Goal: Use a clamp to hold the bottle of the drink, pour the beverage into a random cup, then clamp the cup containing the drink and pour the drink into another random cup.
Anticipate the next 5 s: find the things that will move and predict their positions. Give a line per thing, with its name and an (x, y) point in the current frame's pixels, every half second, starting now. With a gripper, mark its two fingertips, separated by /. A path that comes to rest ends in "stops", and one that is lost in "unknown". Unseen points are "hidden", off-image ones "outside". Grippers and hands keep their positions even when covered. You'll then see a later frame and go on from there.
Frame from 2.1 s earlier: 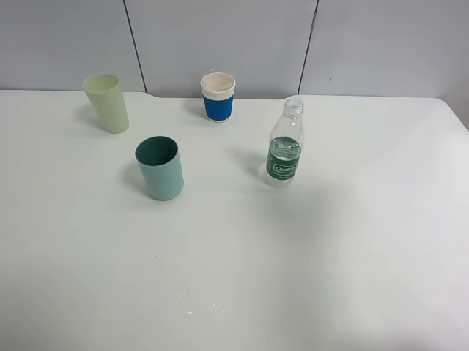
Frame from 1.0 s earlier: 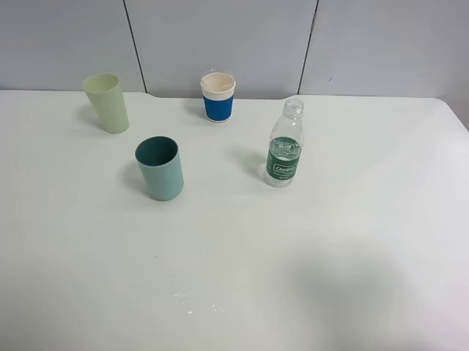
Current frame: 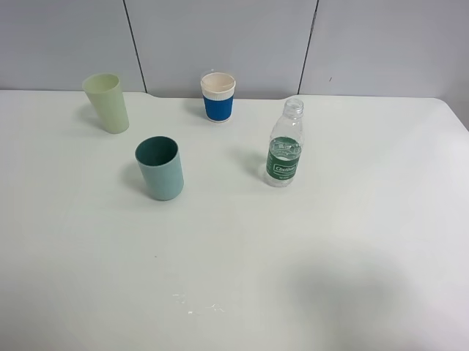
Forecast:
black robot gripper: outside outside outside outside outside outside outside outside (79, 207)/(21, 169) (135, 214)/(72, 173) (155, 208)/(98, 170)

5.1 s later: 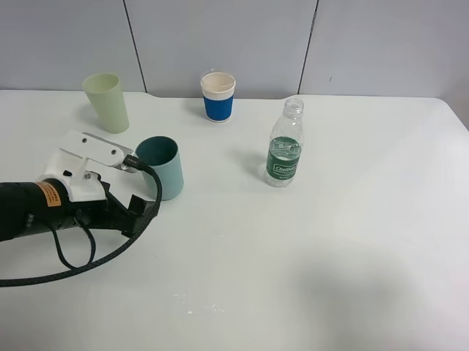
teal cup: (160, 168) (160, 168) (160, 168) (163, 169) (156, 159) (142, 143) (133, 113) (143, 85) (154, 58) (157, 53) (159, 50)
black robot gripper: (158, 205)/(103, 170) (171, 186)/(122, 160) (188, 181)/(137, 157) (193, 183)/(148, 162) (184, 171)/(140, 154) (169, 154)/(124, 141) (161, 124)/(116, 110) (169, 98)/(128, 79) (177, 71)/(140, 48) (181, 66)/(146, 40) (183, 64)/(149, 38)

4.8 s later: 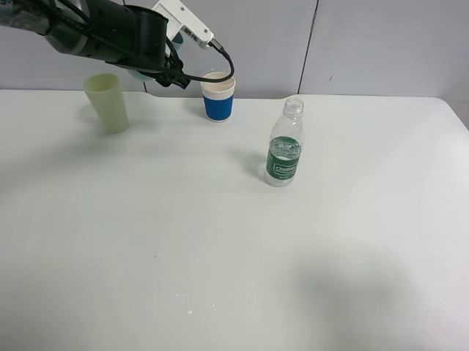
teal cup: (156, 52) (165, 48) (182, 50) (189, 50) (189, 45) (188, 38) (185, 36) (183, 34) (177, 30) (177, 26) (178, 20)
black robot gripper: (181, 65)/(146, 39) (187, 62)/(155, 35) (201, 65)/(173, 35) (207, 67)/(181, 34) (204, 63)/(178, 24) (200, 58)/(175, 13) (196, 56)/(174, 9) (192, 55)/(173, 8) (186, 51)/(168, 4) (185, 48)/(167, 1) (184, 42)/(170, 0)

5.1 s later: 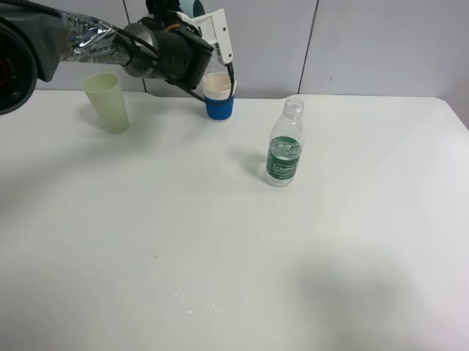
teal cup: (179, 18) (179, 15) (179, 13) (182, 15) (187, 20) (192, 17) (180, 1) hidden (117, 0) (111, 25) (108, 41)
black robot gripper: (184, 41)/(171, 0) (182, 37)/(173, 0) (180, 35)/(176, 0) (181, 38)/(183, 0) (184, 42)/(192, 0) (186, 39)/(199, 0) (177, 26)/(180, 0) outside (152, 11)/(92, 0) (150, 43)/(85, 28) (149, 60)/(82, 45)

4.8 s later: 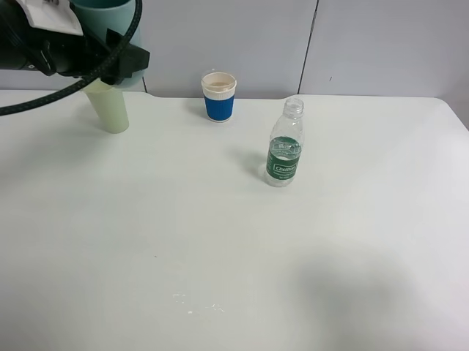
teal cup: (108, 34) (108, 57) (109, 81) (119, 109) (136, 134) (152, 151) (160, 179) (161, 183) stops
black robot gripper: (149, 53)/(81, 38) (149, 75)/(84, 59) (149, 96)/(86, 80) (156, 124)/(97, 105) (168, 148)/(115, 128) (182, 165)/(134, 144) (186, 193)/(141, 171) (187, 198)/(141, 174) (183, 205)/(128, 174) (157, 190)/(107, 161) (122, 114)/(63, 96)

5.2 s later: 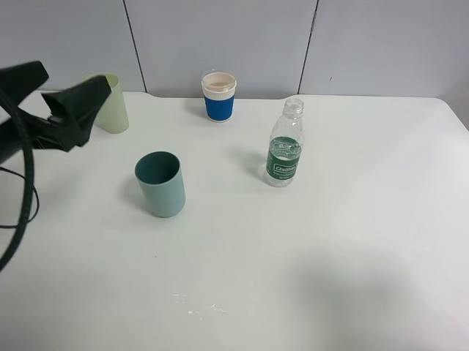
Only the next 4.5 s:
black robot gripper: (108, 80)/(45, 67) (68, 16)/(0, 4) outside outside outside outside outside outside outside outside

